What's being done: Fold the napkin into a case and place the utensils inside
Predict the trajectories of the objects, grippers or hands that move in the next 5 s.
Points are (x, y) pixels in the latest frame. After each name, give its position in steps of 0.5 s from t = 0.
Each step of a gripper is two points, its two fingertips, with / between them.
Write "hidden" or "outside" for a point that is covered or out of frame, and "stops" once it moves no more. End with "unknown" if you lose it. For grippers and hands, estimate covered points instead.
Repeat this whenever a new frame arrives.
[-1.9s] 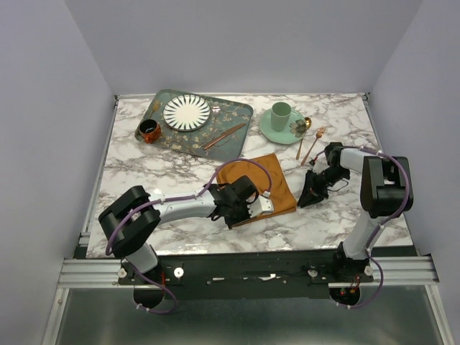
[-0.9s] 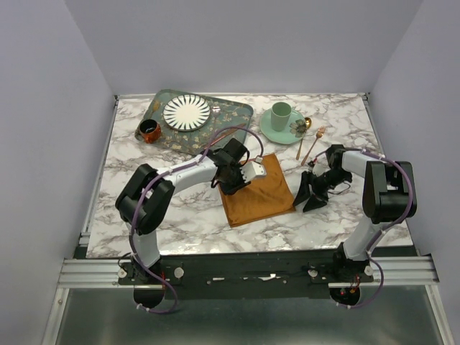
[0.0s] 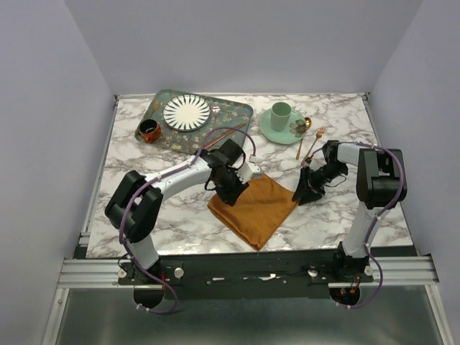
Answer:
brown cloth napkin: (254, 209) (247, 201) (245, 201) stops
robot's left gripper: (232, 202)/(234, 206) (221, 206)/(223, 210) (250, 188)/(254, 195) (267, 203)/(273, 208) (268, 203)/(274, 208) (267, 202)/(274, 207) stops
robot's right gripper: (293, 199)/(299, 203) (280, 179)/(284, 181) (288, 176)/(292, 178) (283, 181)/(285, 182) (280, 180)/(282, 181) (279, 178)/(280, 179) stops

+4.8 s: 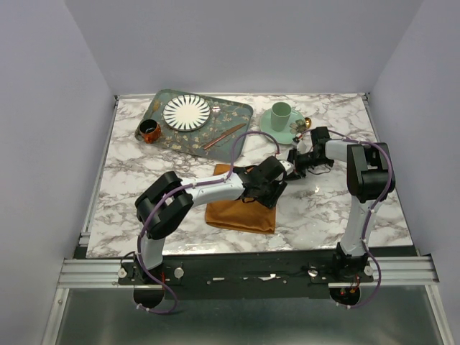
robot's left gripper: (266, 199)/(275, 205) (264, 198)/(273, 203) (265, 200)/(274, 205) (270, 211)/(278, 216) (270, 215)/(276, 220) (270, 218)/(275, 221) (273, 222)/(273, 222) (271, 223)/(276, 228) (272, 223)/(275, 225) stops

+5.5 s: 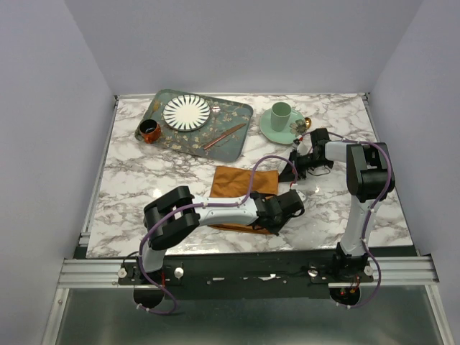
brown cloth napkin: (244, 200) (244, 200) (243, 201) (243, 201) (243, 202) (243, 202) (242, 202) (241, 202) (239, 203) (242, 209) (248, 214)
robot's left gripper: (275, 228)/(275, 228) (270, 225)/(276, 230) (234, 175)/(243, 180) (219, 194)/(224, 197) (217, 201)/(221, 204) (218, 199)/(221, 202) (218, 197)/(223, 200) (206, 162)/(216, 166) (190, 163)/(201, 165) (185, 165)/(196, 167) (189, 162)/(198, 167)
robot's right gripper: (277, 181)/(277, 181) (277, 181)/(277, 181) (278, 184)/(279, 185) (282, 178)/(289, 181) (277, 172)/(283, 176) (272, 173)/(278, 177) (273, 176)/(273, 176) (267, 173)/(267, 173) (255, 185)/(255, 185) (259, 204)/(259, 204) (271, 214)/(271, 214)

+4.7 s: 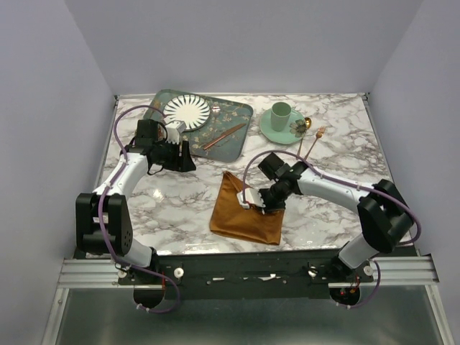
brown cloth napkin: (245, 213) (249, 214) (250, 214) (250, 215) (252, 216) (253, 218) stops
robot's left gripper: (184, 165)/(195, 167) (203, 153)/(210, 163) (228, 165)/(228, 178) (230, 170)/(228, 182) (232, 175)/(231, 181) (229, 181)/(229, 181) (227, 195)/(227, 195) (228, 203)/(228, 203) (229, 208)/(229, 208) (226, 198)/(227, 205) (234, 188)/(236, 195)
robot's right gripper: (266, 212)/(266, 212) (271, 213)/(271, 213) (272, 213)/(272, 213) (272, 213)/(272, 213) (272, 213)/(272, 213) (274, 213)/(274, 213) (282, 212)/(282, 212) (288, 212)/(288, 212) (288, 213)/(288, 213) (286, 210)/(286, 210) (286, 209)/(286, 209)

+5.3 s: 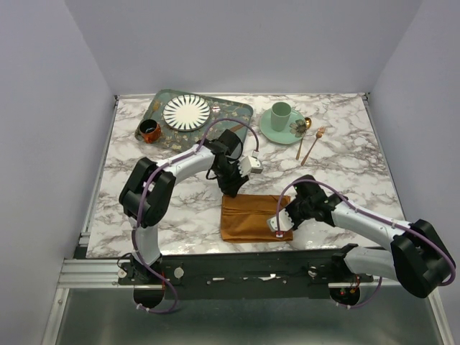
brown cloth napkin: (256, 218) (256, 218) (251, 213) (247, 207) stops
robot's left gripper: (234, 192)/(235, 197) (230, 199)/(230, 199) (219, 181)/(220, 183) (215, 177)/(217, 185) (228, 177)/(230, 186) (227, 189)/(226, 200) (226, 195)/(226, 197) stops
robot's right gripper: (286, 209)/(286, 209) (285, 208)/(285, 208) (274, 197)/(274, 197) (276, 199)/(276, 199) stops

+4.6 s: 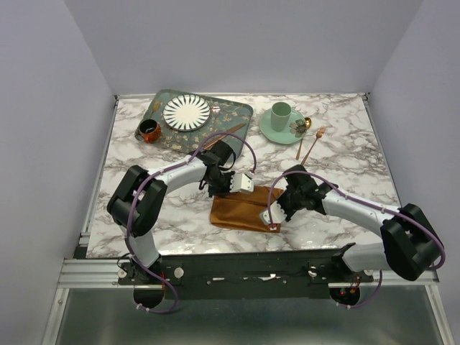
robot's left gripper: (224, 197)/(224, 197) (223, 198)/(223, 198) (222, 205)/(222, 205) (229, 189)/(230, 193) (235, 198)/(235, 200) (232, 203)/(233, 204) (232, 204)/(233, 204) (233, 204)/(233, 204) (233, 204)/(233, 205) (232, 191)/(236, 196) (240, 190)/(243, 193)
robot's right gripper: (277, 201)/(277, 201) (278, 202)/(278, 202) (276, 205)/(276, 205) (276, 203)/(276, 203) (276, 203)/(276, 203) (279, 204)/(275, 198) (283, 192)/(283, 184) (272, 178)/(273, 177) (266, 198)/(267, 199) stops

